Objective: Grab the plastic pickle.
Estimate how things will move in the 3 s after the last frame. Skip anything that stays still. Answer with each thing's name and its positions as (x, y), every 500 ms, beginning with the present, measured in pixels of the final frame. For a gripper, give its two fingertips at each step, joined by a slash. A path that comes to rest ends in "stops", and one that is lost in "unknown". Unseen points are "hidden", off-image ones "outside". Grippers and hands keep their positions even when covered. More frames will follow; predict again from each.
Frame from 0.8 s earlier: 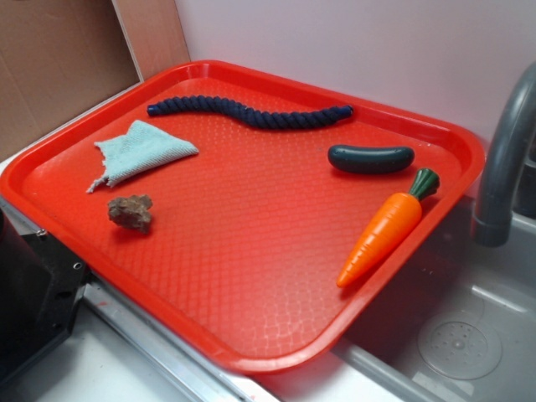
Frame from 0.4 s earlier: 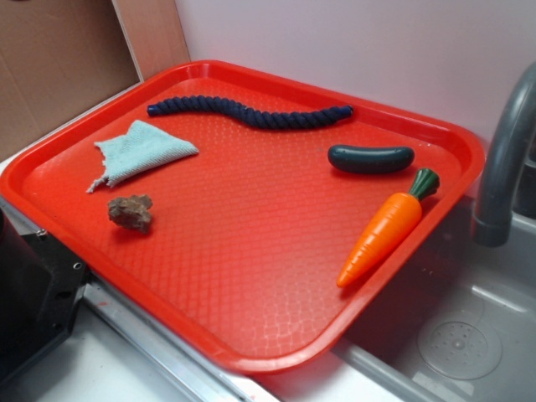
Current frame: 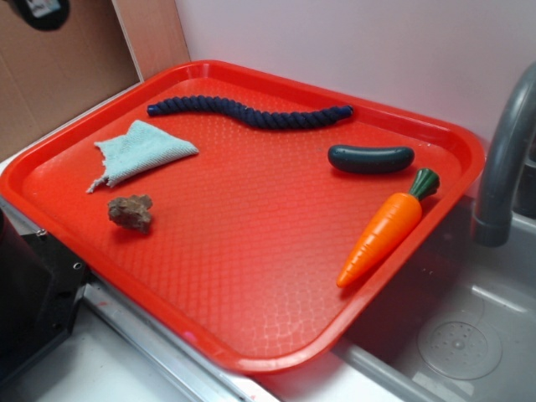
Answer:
dark green plastic pickle: (371, 159) (371, 159) (371, 159) (371, 159) (371, 159) (361, 158) (297, 100)
robot's right gripper: (40, 14)/(73, 34) (146, 31)/(167, 56) (242, 72)/(264, 105) (321, 117)/(341, 154) (353, 157)/(367, 193) (355, 163)/(366, 188) (281, 109)/(308, 128)

